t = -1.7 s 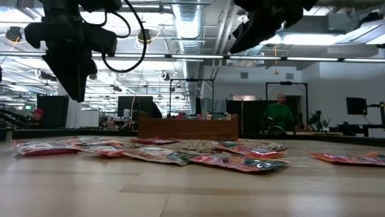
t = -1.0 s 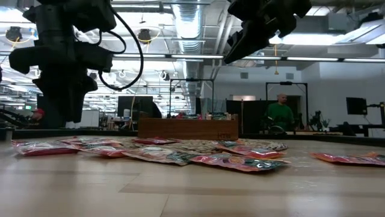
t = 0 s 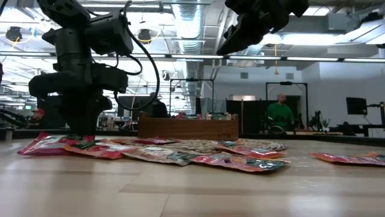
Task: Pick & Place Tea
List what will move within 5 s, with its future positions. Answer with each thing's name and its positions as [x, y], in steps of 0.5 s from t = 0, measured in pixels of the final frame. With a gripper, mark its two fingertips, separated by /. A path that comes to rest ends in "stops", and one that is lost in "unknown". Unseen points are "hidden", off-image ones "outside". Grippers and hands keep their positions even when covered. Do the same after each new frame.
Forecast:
red tea packet: [91, 142] [116, 112] [148, 72] [185, 27] [186, 25] [185, 29] [189, 26] [194, 55] [189, 90] [187, 107] [188, 116]
red tea packet: [54, 144] [48, 148] stops
robot's left gripper: [83, 149]/[80, 149] [93, 116]/[93, 116] [150, 51]/[150, 51] [172, 22]/[172, 22] [174, 20]/[174, 20] [171, 23]/[171, 23] [170, 24]/[170, 24] [152, 24]/[152, 24] outside outside outside
robot's right gripper: [221, 52]/[218, 54] [204, 31]/[203, 34] [199, 16]/[197, 21] [197, 11]/[195, 17] [194, 8]/[193, 13] [176, 24]/[176, 25] [180, 21]/[180, 21] [188, 51]/[188, 51] [181, 93]/[181, 93] [181, 102]/[181, 102] [181, 104]/[182, 105]

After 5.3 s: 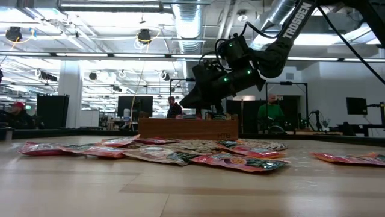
red tea packet: [46, 149] [46, 149] [46, 149] [46, 149] [46, 149] [45, 149] [52, 146] [57, 144] [52, 145] stops
orange tea packet: [95, 151] [95, 151] [95, 151] [95, 151] [95, 151] [95, 151] [100, 151] [103, 151] stops
robot's left gripper: outside [138, 13]/[138, 13] [83, 95]/[83, 94] [58, 115]/[62, 109] [49, 130]/[53, 127] [47, 137]/[51, 135] [44, 152]/[46, 153] [38, 146]/[39, 146] [80, 104]/[80, 104] [65, 102]/[66, 103] [40, 121]/[44, 125]
robot's right gripper: [180, 103]/[182, 106] [182, 71]/[184, 73] [205, 51]/[205, 53] [207, 54]/[207, 56] [208, 54]/[208, 56] [209, 54]/[208, 56] [209, 54]/[208, 56] [209, 53]/[208, 56] [205, 47]/[205, 50] stops

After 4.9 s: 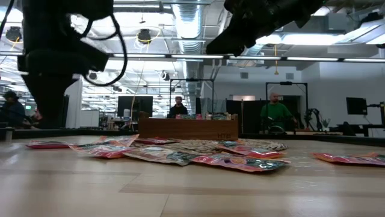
red tea packet: [52, 145] [56, 145] [76, 143] [88, 131] [123, 90] [162, 48] [178, 35] [185, 32] [193, 30] [197, 31] [193, 53]
robot's left gripper: [43, 118]/[47, 122] [37, 143]/[42, 148] [55, 152]/[58, 153] [71, 135]/[71, 135] [109, 90]/[109, 90] [159, 40]/[159, 40] [171, 32]/[171, 32] [176, 30]/[176, 30] [184, 22]/[184, 22] [185, 23]/[186, 23] [152, 3]/[153, 2]
robot's right gripper: [207, 49]/[206, 52] [207, 48]/[206, 51] [207, 47]/[206, 50] [207, 47]/[206, 50] [207, 37]/[206, 43] [198, 21]/[198, 27] [195, 17]/[195, 23] [194, 11]/[195, 25] [194, 12]/[194, 15] [194, 16]/[194, 16] [195, 27]/[195, 27]

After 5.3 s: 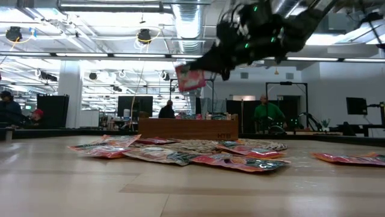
red tea packet: [190, 77] [183, 115] [184, 120] [185, 120] stops
red tea packet: [156, 141] [156, 141] [156, 141] [156, 141] [156, 141] [156, 141] [156, 141] [158, 141] [163, 139] [167, 135] [184, 143]
woven placemat: [202, 146] [202, 146] [202, 146] [202, 146] [202, 146] [202, 146] [202, 146] [203, 146] [206, 146] [209, 147] [210, 147]
orange tea packet: [250, 149] [250, 149] [250, 149] [250, 149] [250, 149] [250, 149] [250, 149] [251, 149] [255, 149] [273, 150] [280, 151]
pink-orange tea packet: [119, 141] [119, 141] [119, 141] [119, 141] [119, 141] [119, 141] [119, 141] [120, 141] [123, 143] [129, 141] [130, 141]
robot's left gripper: outside [135, 16]/[136, 15] [136, 17]/[137, 16] [136, 17]/[137, 16] [144, 28]/[145, 27] [163, 91]/[165, 91] [157, 126]/[163, 125] [157, 124]/[164, 124] [155, 145]/[162, 146] [166, 143]/[166, 143] [197, 92]/[197, 92]
robot's right gripper: [190, 64]/[190, 64] [181, 102]/[181, 102] [183, 108]/[183, 108] [184, 104]/[187, 107] [200, 77]/[204, 79] [231, 34]/[232, 39] [257, 6]/[254, 16] stops

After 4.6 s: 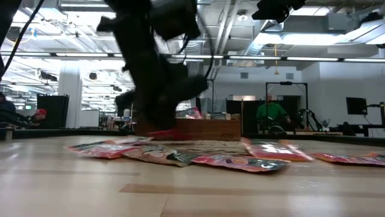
red tea packet: [168, 134] [188, 145] [188, 145] [188, 144] [187, 143] [180, 142] [175, 143] [175, 143] [175, 143] [172, 143] [167, 142]
pink-orange tea packet: [130, 141] [130, 141] [130, 141] [130, 141] [126, 142] [119, 143] [116, 143] [116, 143] [116, 143] [114, 143] [108, 143]
robot's left gripper: [174, 136]/[174, 136] [195, 94]/[195, 94] [191, 109]/[197, 108] [182, 128]/[188, 127] [180, 146]/[185, 148] [172, 143]/[172, 143] [185, 102]/[185, 102] [175, 122]/[177, 125] [175, 145]/[180, 149] [175, 153]/[175, 153] [172, 127]/[172, 127]
robot's right gripper: [257, 8]/[252, 18] [257, 8]/[252, 18] [258, 9]/[253, 19] [258, 8]/[253, 19] [258, 5]/[253, 17] [257, 3]/[252, 16] outside/[251, 11] outside/[252, 11] outside/[253, 12] stops

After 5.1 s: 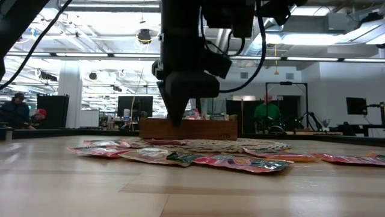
red tea packet: [165, 142] [165, 142] [165, 142] [165, 142] [165, 142] [165, 142] [168, 142] [181, 134] [193, 92] [205, 50] [209, 43]
pink-orange tea packet: [107, 143] [107, 143] [107, 143] [107, 143] [107, 143] [107, 143] [107, 144] [106, 145] [101, 145] [96, 146] [96, 146]
robot's left gripper: [171, 123]/[171, 123] [167, 118]/[167, 118] [188, 105]/[188, 105] [172, 84]/[172, 84] [161, 87]/[162, 86] [160, 117]/[164, 117] [163, 127]/[168, 128] [158, 160]/[163, 161] [170, 137]/[171, 137] [201, 49]/[201, 49] [207, 34]/[207, 34]
robot's right gripper: outside/[254, 14] outside/[255, 12] outside/[259, 8] outside/[260, 7] outside/[258, 10] outside/[259, 13] outside/[260, 14] outside/[260, 14] outside/[260, 14] outside/[247, 12] [222, 19]/[220, 30]

